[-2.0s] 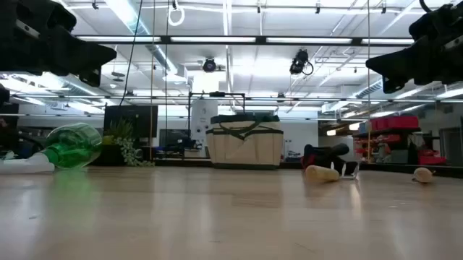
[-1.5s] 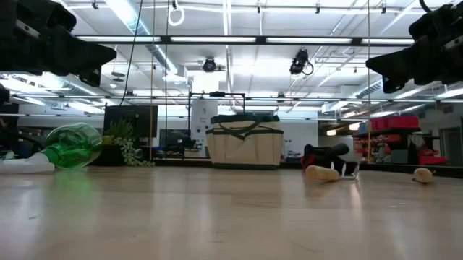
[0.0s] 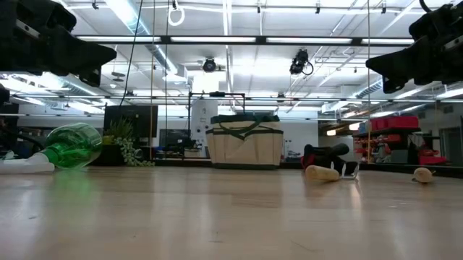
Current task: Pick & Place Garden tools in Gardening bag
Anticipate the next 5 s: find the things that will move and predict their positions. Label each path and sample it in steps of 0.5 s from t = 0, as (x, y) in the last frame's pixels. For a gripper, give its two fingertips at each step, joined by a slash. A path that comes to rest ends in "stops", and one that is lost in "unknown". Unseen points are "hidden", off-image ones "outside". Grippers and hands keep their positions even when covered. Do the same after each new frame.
robot's left gripper: (115, 56)/(113, 55) (115, 56)/(113, 55) (115, 56)/(113, 55) (115, 56)/(113, 55) (116, 57)/(114, 55) (116, 55)/(114, 53) (114, 15)/(112, 13) (116, 6)/(115, 3) outside outside outside

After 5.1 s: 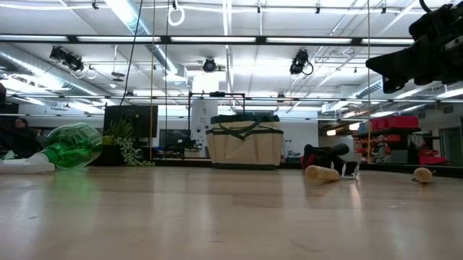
robot's left gripper: outside outside outside outside outside outside outside outside outside outside (78, 15)/(75, 15)

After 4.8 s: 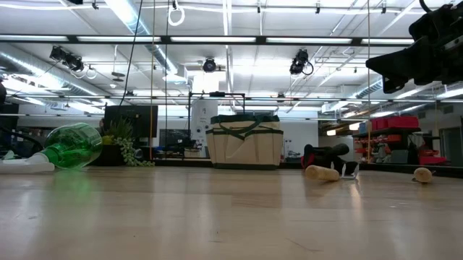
robot's left gripper: (79, 3)/(78, 3) (73, 32)/(72, 32) (71, 49)/(70, 48) (53, 50)/(49, 49) (62, 54)/(42, 51) (75, 63)/(27, 56) (68, 105)/(32, 101) (61, 128)/(27, 123) (59, 138)/(27, 132) (62, 146)/(29, 139) (60, 155)/(30, 146)

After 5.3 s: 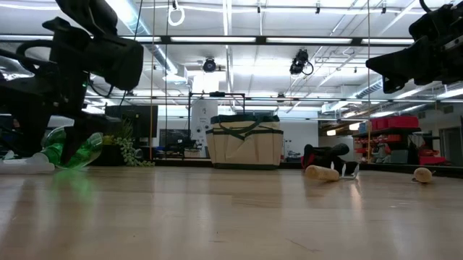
green spray bottle: (59, 150) (60, 151) (62, 151) (62, 152) (63, 152) (63, 152) (66, 150) (71, 149) (105, 129) (147, 98) (168, 84)
robot's left gripper: (59, 161)/(29, 151) (59, 162)/(32, 153) (64, 163)/(37, 155) (65, 165)/(36, 157) (61, 168)/(34, 160) (62, 168)/(35, 160) (61, 167)/(41, 162) (61, 166)/(44, 161) (113, 140)/(96, 139) (168, 95)/(151, 98) (189, 82)/(174, 86)

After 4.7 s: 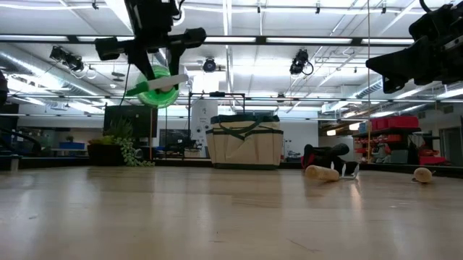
green spray bottle: (157, 87) (176, 82) (178, 82) (189, 65) (190, 69) (193, 75) (193, 76) (193, 75) (192, 74) (192, 73) (198, 66)
robot's left gripper: (175, 88)/(159, 91) (198, 78)/(184, 83) (203, 76)/(190, 81) (217, 51)/(208, 56) (219, 56)/(212, 58) (222, 69)/(216, 68) (222, 67)/(217, 66) (222, 68)/(217, 66) (222, 67)/(218, 64) (221, 68)/(218, 64) (226, 56)/(224, 51)

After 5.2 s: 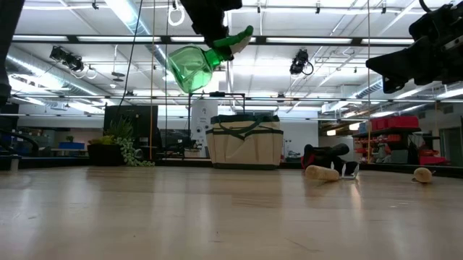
green spray bottle: (203, 62) (198, 81) (195, 88) stops
robot's left gripper: (231, 59)/(229, 54) (226, 84)/(223, 79) (223, 91)/(219, 86) stops
robot's right gripper: (368, 64)/(367, 65) (368, 64)/(367, 65) (366, 64)/(365, 66) (364, 65)/(363, 66) (369, 46)/(367, 48) (369, 22)/(369, 22) outside outside (326, 9)/(326, 11) (307, 35)/(310, 50) (291, 42)/(299, 69)

